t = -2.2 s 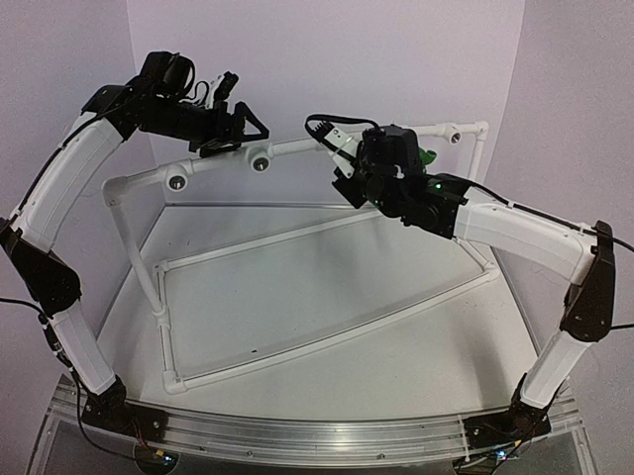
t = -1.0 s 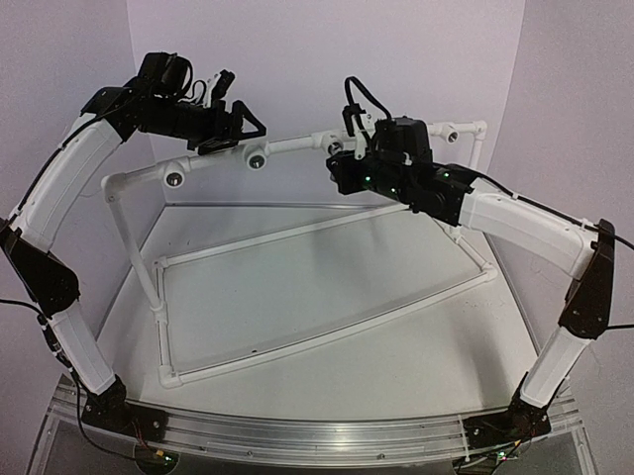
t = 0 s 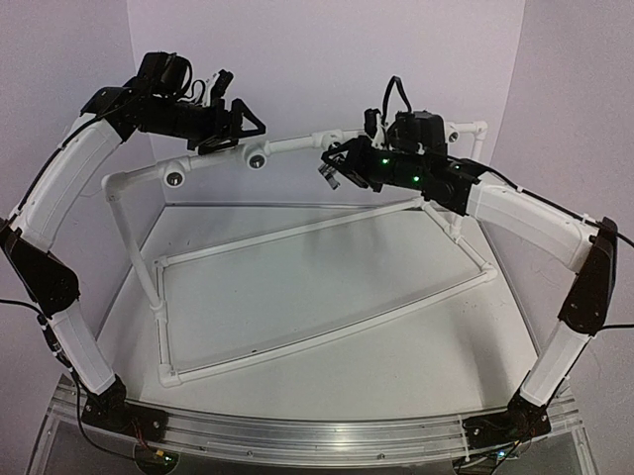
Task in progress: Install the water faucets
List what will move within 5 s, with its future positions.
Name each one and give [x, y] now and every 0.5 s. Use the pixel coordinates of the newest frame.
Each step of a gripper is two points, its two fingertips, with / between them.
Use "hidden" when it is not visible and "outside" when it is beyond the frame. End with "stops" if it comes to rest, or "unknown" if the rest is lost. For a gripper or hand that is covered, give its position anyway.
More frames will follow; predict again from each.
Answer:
chrome faucet: [335, 169] [335, 169] [336, 169] [337, 169] [337, 169] [337, 169] [337, 169] [338, 169] [339, 167] [342, 161] [347, 156]
robot's right gripper: [327, 156]/[334, 162] [327, 155]/[332, 162] [344, 129]/[352, 144] [349, 116]/[370, 135] [321, 177]/[353, 143] [311, 229]/[328, 176] [316, 203]/[333, 161] [322, 185]/[335, 156] [318, 166]/[335, 148] [322, 158]/[342, 146] [333, 144]/[348, 141]

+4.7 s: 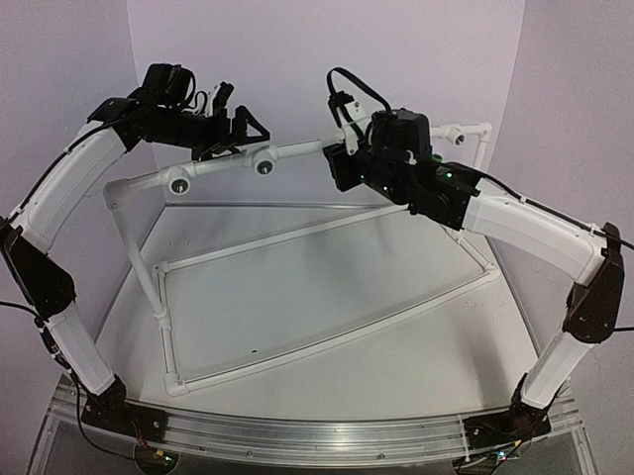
chrome faucet: [344, 158] [350, 155] [357, 157] [363, 159] [365, 160] [367, 166] [367, 173] [364, 174] [361, 174] stops
robot's right gripper: [328, 151]/[347, 143] [337, 140]/[350, 140] [348, 140]/[363, 143] [351, 143]/[378, 144] [360, 141]/[372, 144] [374, 151]/[388, 162] [378, 164]/[389, 170] [378, 177]/[385, 180] [358, 182]/[365, 184] [362, 185]/[390, 189] [369, 194]/[409, 176]

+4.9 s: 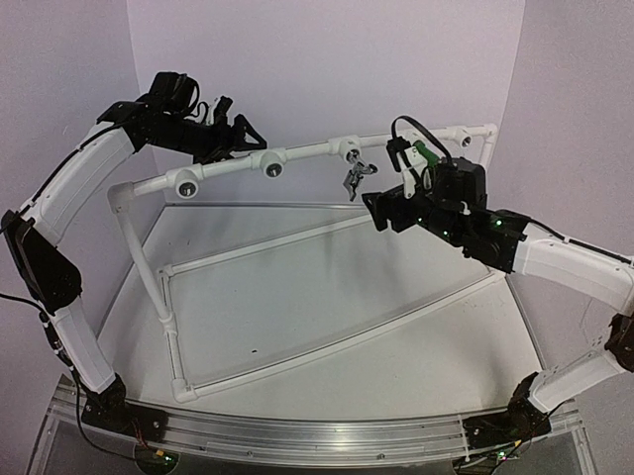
chrome faucet: [358, 174] [358, 174] [356, 172] [355, 166] [359, 157] [363, 160] [364, 163] [364, 170] [362, 173] [358, 172] [355, 169]
robot's right gripper: [366, 196]/[405, 179] [367, 182]/[409, 163] [356, 186]/[398, 164] [346, 178]/[390, 154] [349, 149]/[396, 130] [359, 147]/[407, 132] [379, 143]/[425, 133] [378, 155]/[422, 142] [367, 180]/[408, 163] [362, 185]/[402, 166] [346, 187]/[386, 163]

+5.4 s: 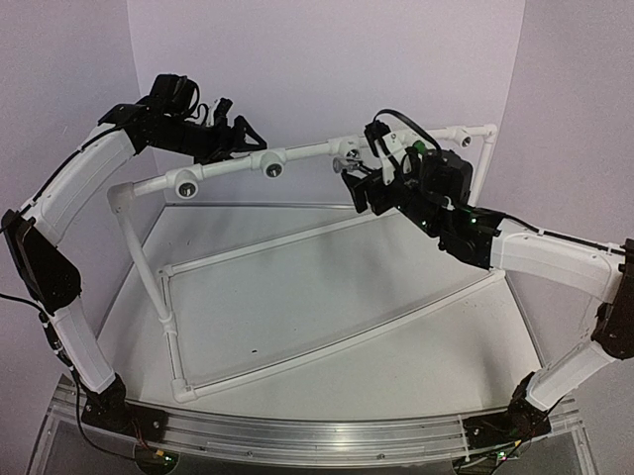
chrome faucet: [354, 164] [359, 156] [363, 158] [362, 171] [362, 174] [362, 174] [361, 174] [361, 174] [359, 174] stops
robot's right gripper: [344, 175]/[385, 153] [345, 150]/[389, 131] [356, 145]/[401, 131] [375, 140]/[418, 132] [375, 147]/[417, 135] [373, 151]/[415, 135] [370, 168]/[401, 152] [369, 179]/[382, 171] [363, 174]/[367, 172] [362, 185]/[364, 184] [355, 182]/[357, 181]

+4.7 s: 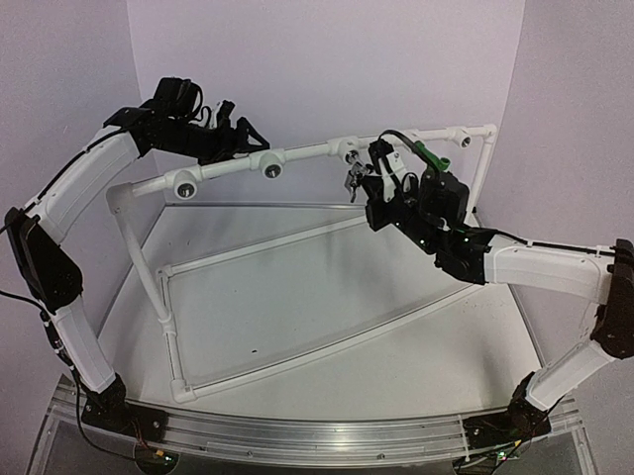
chrome faucet: [358, 174] [354, 171] [354, 164] [357, 158] [361, 166] [361, 174] [359, 174] [356, 171] [354, 165] [357, 158] [361, 158]
robot's right gripper: [362, 181]/[364, 180] [351, 183]/[353, 182] [335, 177]/[337, 176] [340, 154]/[344, 152] [362, 143]/[366, 143] [382, 140]/[389, 138] [371, 173]/[378, 170] [350, 185]/[356, 182] [340, 183]/[348, 179] [336, 157]/[345, 154] [351, 143]/[360, 141]

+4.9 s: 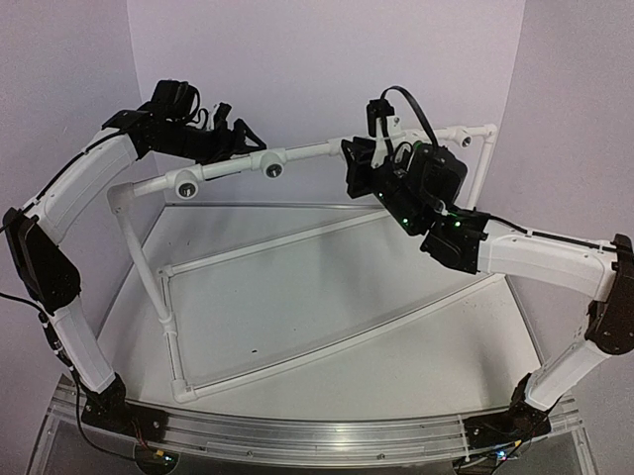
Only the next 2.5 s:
chrome faucet: [361, 157] [361, 163] [362, 169] [360, 172] stops
robot's left gripper: [240, 169]/[265, 149] [240, 170]/[265, 150] [240, 171]/[264, 151] [240, 170]/[264, 150] [240, 170]/[264, 150] [223, 138]/[252, 118]
robot's right gripper: [346, 143]/[355, 141] [375, 136]/[384, 135] [379, 167]/[386, 166] [368, 170]/[375, 168] [365, 172]/[374, 169] [386, 113]/[411, 109]

